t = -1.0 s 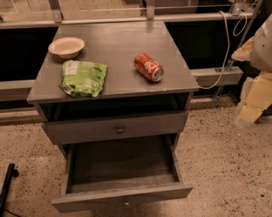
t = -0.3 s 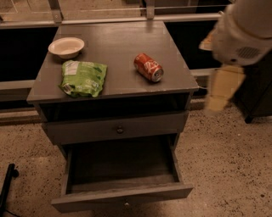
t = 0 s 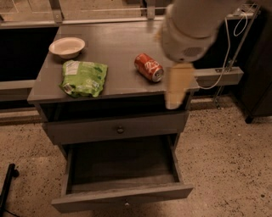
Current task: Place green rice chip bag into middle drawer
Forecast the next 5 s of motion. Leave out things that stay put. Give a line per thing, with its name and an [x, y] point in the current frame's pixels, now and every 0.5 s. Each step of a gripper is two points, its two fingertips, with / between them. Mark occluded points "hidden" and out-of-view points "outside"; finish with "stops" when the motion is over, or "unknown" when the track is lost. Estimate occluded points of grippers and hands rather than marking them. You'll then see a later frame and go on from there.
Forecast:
green rice chip bag: [83, 78] [83, 78] [83, 78] [83, 78] [83, 78] [83, 78] [83, 78] [83, 79] [80, 81] [79, 83] [79, 85]
robot gripper: [155, 38]/[172, 108] [139, 39]/[164, 105] [105, 50]/[149, 103] [83, 65]/[139, 101] [81, 67]/[139, 100] [67, 66]/[127, 86] [54, 66]/[116, 72] [54, 72]/[108, 73] [55, 80]/[102, 81] [61, 82]/[98, 84] [64, 81]/[96, 86]

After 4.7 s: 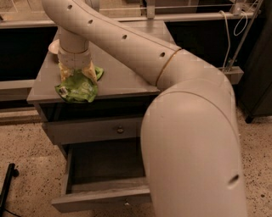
green rice chip bag: [79, 83] [79, 87] [85, 104] [96, 126] [111, 143] [122, 155] [125, 161] [131, 166] [138, 167] [142, 164] [141, 158]
robot gripper: [63, 82]/[96, 84] [65, 81]/[96, 87] [73, 99]/[102, 105] [86, 123]/[109, 128] [103, 140]/[123, 145] [115, 151]/[133, 158] [120, 155]/[137, 165] [128, 159]/[141, 172] [136, 159]/[145, 174] [142, 156]/[146, 172] [142, 150]/[145, 166]

